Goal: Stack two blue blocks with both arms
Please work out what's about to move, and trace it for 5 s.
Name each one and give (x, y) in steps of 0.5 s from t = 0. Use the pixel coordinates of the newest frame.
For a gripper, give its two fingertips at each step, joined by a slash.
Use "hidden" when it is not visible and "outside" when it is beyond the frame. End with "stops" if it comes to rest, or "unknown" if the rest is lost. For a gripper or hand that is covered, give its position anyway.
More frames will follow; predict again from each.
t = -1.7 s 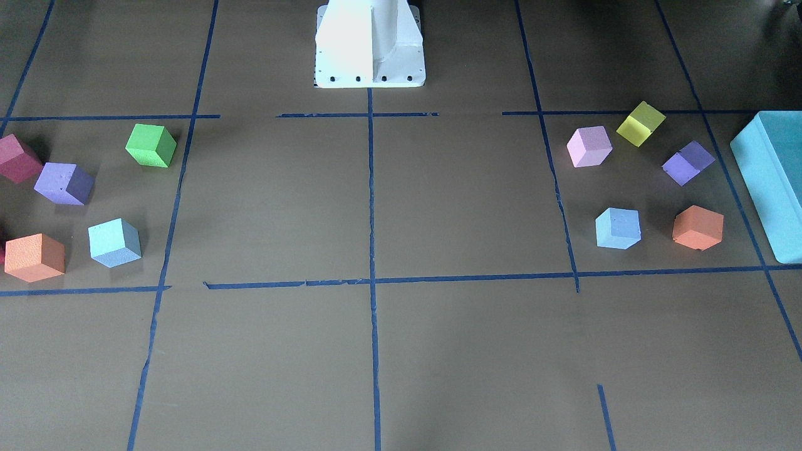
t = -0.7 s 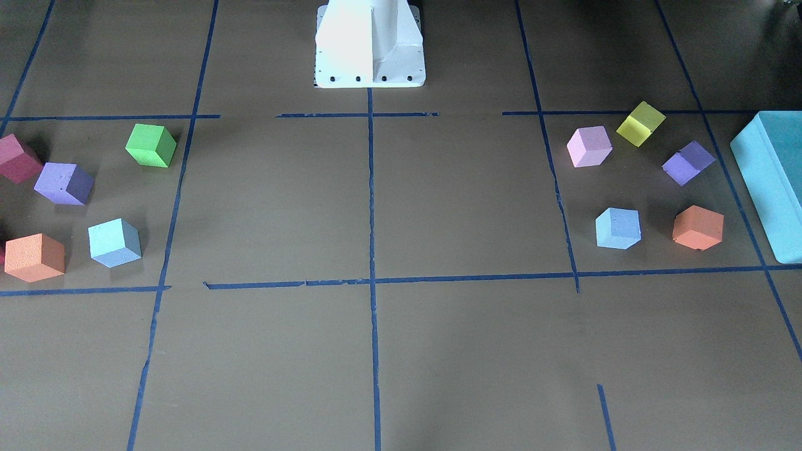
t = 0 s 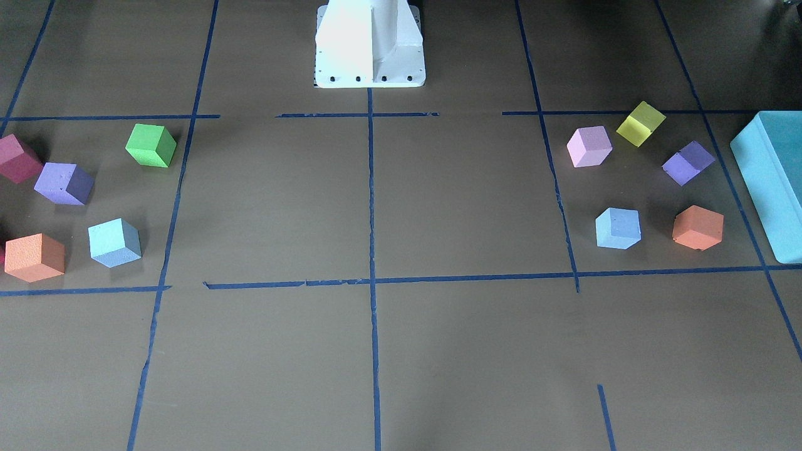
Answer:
light blue block: (115, 243) (115, 243) (115, 243) (115, 243) (115, 243) (115, 243) (159, 240) (231, 235) (323, 224) (352, 220) (362, 219)
robot's right gripper: outside outside (1, 190)/outside (87, 211)/(37, 225) (131, 228)/(83, 241) (142, 235)/(95, 247) (142, 245)/(113, 252) (241, 236)/(213, 243) (348, 223)/(321, 226) (379, 221)/(353, 220) (382, 223)/(356, 223)

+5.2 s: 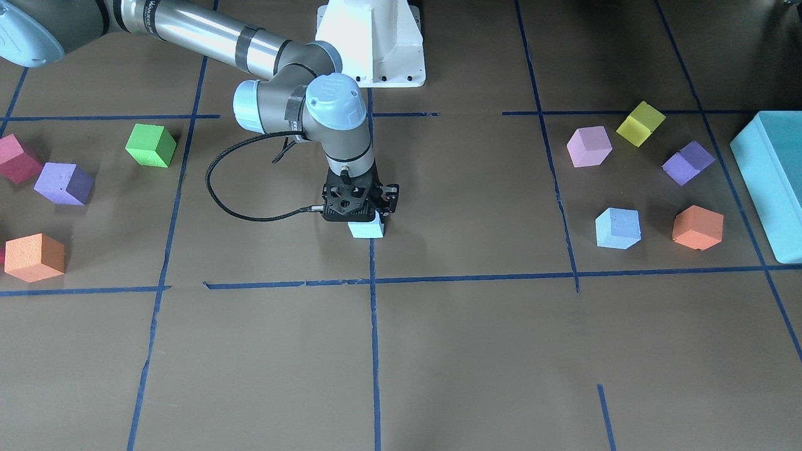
light blue block: (618, 228) (618, 228) (618, 228) (618, 228) (618, 228) (618, 228) (618, 228) (618, 228) (618, 228) (599, 222) (575, 214)
robot's left gripper: outside outside outside outside (770, 169)/(722, 164) (709, 214)/(660, 203) (667, 227)/(622, 215) (650, 227)/(606, 218) (640, 232)/(597, 223) (635, 235)/(595, 227) (613, 229)/(588, 225)
robot's right gripper: (383, 223)/(357, 223) (387, 221)/(354, 222) (394, 210)/(350, 214) (359, 193)/(312, 199) (290, 191)/(240, 195) (225, 195)/(174, 201) (193, 199)/(141, 206) stops

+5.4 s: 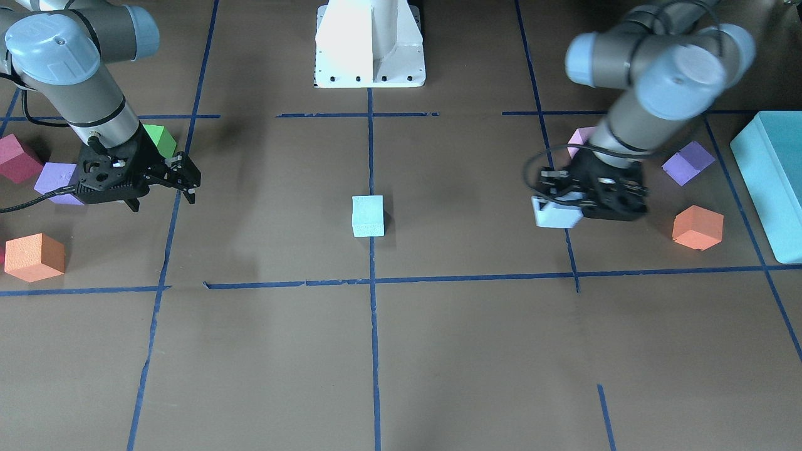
light blue block: (556, 208) (464, 205) (395, 203) (384, 202) (372, 202) stops
robot's left gripper: (554, 207)/(528, 205) (453, 193)/(426, 191) (398, 205)/(372, 206) (378, 206)/(352, 208) (377, 205)/(351, 207) (377, 207)/(352, 208) (377, 207)/(351, 208) (383, 206)/(345, 207) (385, 201)/(337, 202) (439, 191)/(386, 192) (593, 194)/(538, 190)
robot's right gripper: (191, 203)/(139, 210) (189, 203)/(137, 209) (189, 204)/(137, 210) (191, 205)/(140, 211) (192, 205)/(141, 211) (193, 204)/(142, 211) (194, 204)/(144, 210) (195, 204)/(145, 210) (195, 204)/(145, 210) (194, 204)/(143, 210) (143, 209)/(89, 216)

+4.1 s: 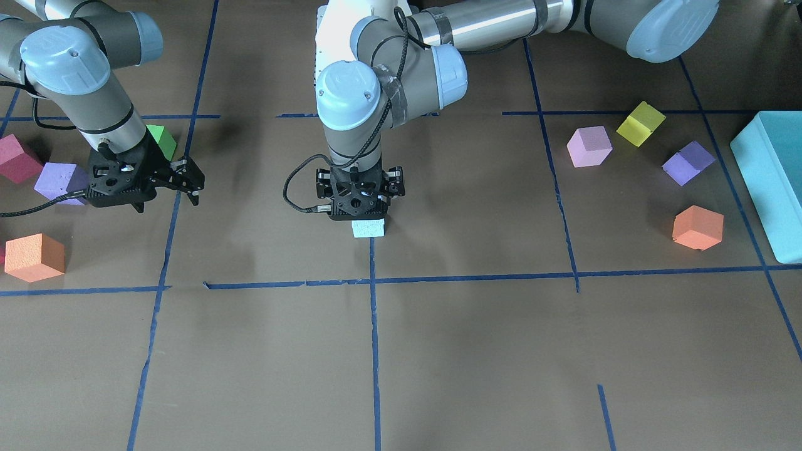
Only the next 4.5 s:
robot's left gripper: (388, 198)/(339, 199) (467, 191)/(414, 191) (636, 195)/(580, 189) outside/(747, 183) outside outside outside outside stops
robot's right gripper: (195, 204)/(145, 210) (189, 205)/(138, 212) (118, 208)/(63, 217) outside outside outside outside outside outside outside

